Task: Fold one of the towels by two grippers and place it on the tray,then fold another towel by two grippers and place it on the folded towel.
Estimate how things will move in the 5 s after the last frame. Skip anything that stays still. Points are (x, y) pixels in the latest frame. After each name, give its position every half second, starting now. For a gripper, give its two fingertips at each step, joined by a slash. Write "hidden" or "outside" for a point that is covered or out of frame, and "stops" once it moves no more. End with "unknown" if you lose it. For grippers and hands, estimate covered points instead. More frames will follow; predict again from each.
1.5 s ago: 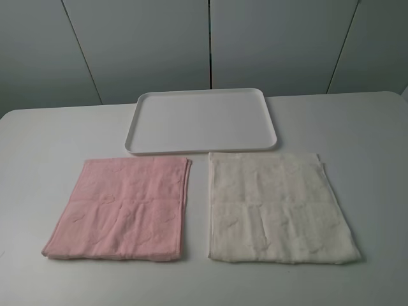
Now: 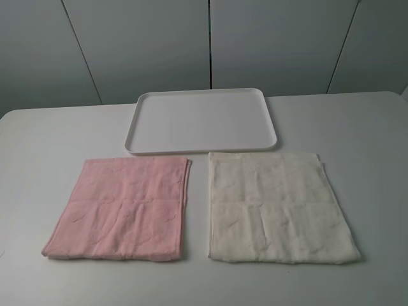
left gripper: outside outside outside outside outside (33, 260)/(42, 200) (33, 270)/(46, 210) (33, 279)/(50, 221) stops
right gripper: outside outside outside outside outside (152, 249)/(155, 176) (152, 263)/(155, 196) (151, 277)/(155, 216) (154, 289)/(160, 235) (163, 287)/(167, 241) (168, 278)/(171, 248)

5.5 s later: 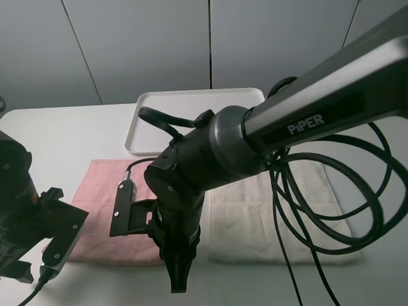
pink towel: (126, 212) (127, 211) (128, 211) (128, 214) (131, 210) (138, 197) (146, 187) (147, 182) (150, 178) stops
left gripper: (33, 281)/(51, 223) (37, 279)/(54, 225) (46, 269)/(58, 231) (58, 242)/(60, 237) (63, 228)/(64, 223) (68, 205)/(68, 200) (79, 183)/(78, 178) (87, 174)/(86, 170) (96, 170)/(91, 162) (104, 175)/(88, 158) (106, 175)/(83, 166)
right gripper: (172, 258)/(173, 253) (171, 256)/(172, 251) (170, 256)/(171, 251) (170, 255)/(171, 250) (173, 247)/(174, 242) (180, 221)/(181, 216) (189, 198)/(190, 192) (192, 185)/(194, 180) (189, 178)/(200, 168) (178, 180)/(210, 160) (182, 184)/(217, 164)

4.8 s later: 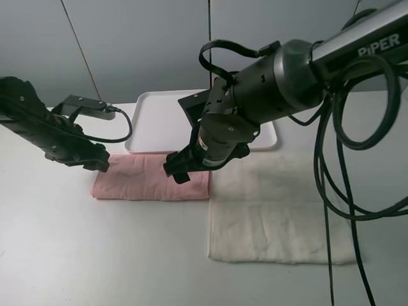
pink towel: (153, 177) (153, 177) (152, 178) (152, 178) (150, 178) (143, 180) (136, 183) (134, 185) stops
left gripper: (106, 171)/(86, 159) (105, 182)/(76, 179) (102, 184)/(72, 180) (101, 184)/(71, 180) (99, 186)/(69, 184) (92, 189)/(60, 189) (84, 194)/(51, 194) (81, 196)/(49, 196) stops
right gripper: (181, 183)/(217, 163) (183, 186)/(219, 165) (182, 187)/(219, 165) (183, 190)/(219, 167) (180, 192)/(216, 170) (178, 183)/(215, 165) (167, 180)/(210, 166) (160, 181)/(197, 171) (162, 186)/(197, 176) (164, 187)/(194, 179) (168, 186)/(188, 180)

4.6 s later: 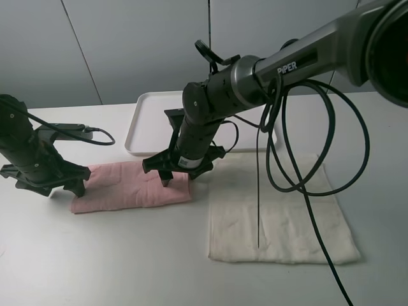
pink towel: (133, 185) (133, 186) (132, 186) (127, 183) (116, 185) (111, 186) (107, 188) (105, 189) (104, 189) stops
right gripper: (165, 186)/(193, 179) (169, 186)/(186, 181) (173, 185)/(180, 182) (163, 170)/(169, 166) (135, 168)/(142, 165) (120, 169)/(127, 168) (105, 169)/(112, 170) (99, 171)/(105, 173) (100, 178)/(106, 180) stops

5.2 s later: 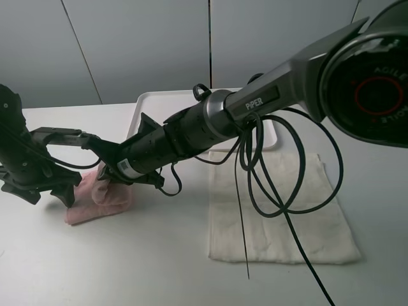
pink towel: (99, 194) (98, 194) (97, 195) (94, 195) (93, 194) (93, 193) (93, 194) (93, 194) (89, 195) (84, 181) (112, 147)
left gripper: (69, 207)/(34, 205) (66, 173)/(30, 169) (64, 149)/(29, 145) (68, 147)/(33, 143) (69, 147)/(35, 143) (70, 147)/(36, 143) (74, 147)/(42, 144) (77, 146)/(45, 143) (76, 146)/(45, 143) (79, 146)/(47, 144) (80, 145)/(48, 144)
right gripper: (98, 178)/(104, 180) (98, 178)/(104, 180) (93, 178)/(104, 183) (80, 178)/(106, 190) (85, 174)/(114, 187) (99, 168)/(125, 177) (101, 183)/(126, 189) (102, 186)/(127, 191) (100, 191)/(121, 193) (95, 174)/(101, 173) (121, 139)/(127, 139)

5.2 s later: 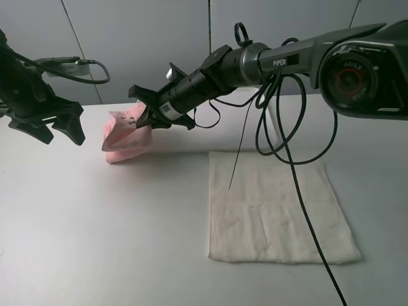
pink towel: (127, 134) (185, 112) (196, 114) stops
left gripper: (80, 145)/(48, 144) (80, 145)/(48, 144) (81, 146)/(49, 145) (79, 147)/(47, 145) (82, 148)/(52, 145) (94, 148)/(66, 146) (148, 166)/(125, 153) (183, 192)/(164, 181) (206, 229)/(192, 205) (217, 261)/(208, 223) (221, 281)/(214, 237)
right gripper: (136, 126)/(142, 126) (193, 106)/(199, 106) (193, 103)/(218, 113) (208, 85)/(242, 89) (233, 81)/(270, 75) (260, 118)/(299, 111) (306, 164)/(330, 157) (337, 208)/(352, 164) (363, 233)/(363, 172) (381, 259)/(389, 209) (383, 266)/(400, 226)

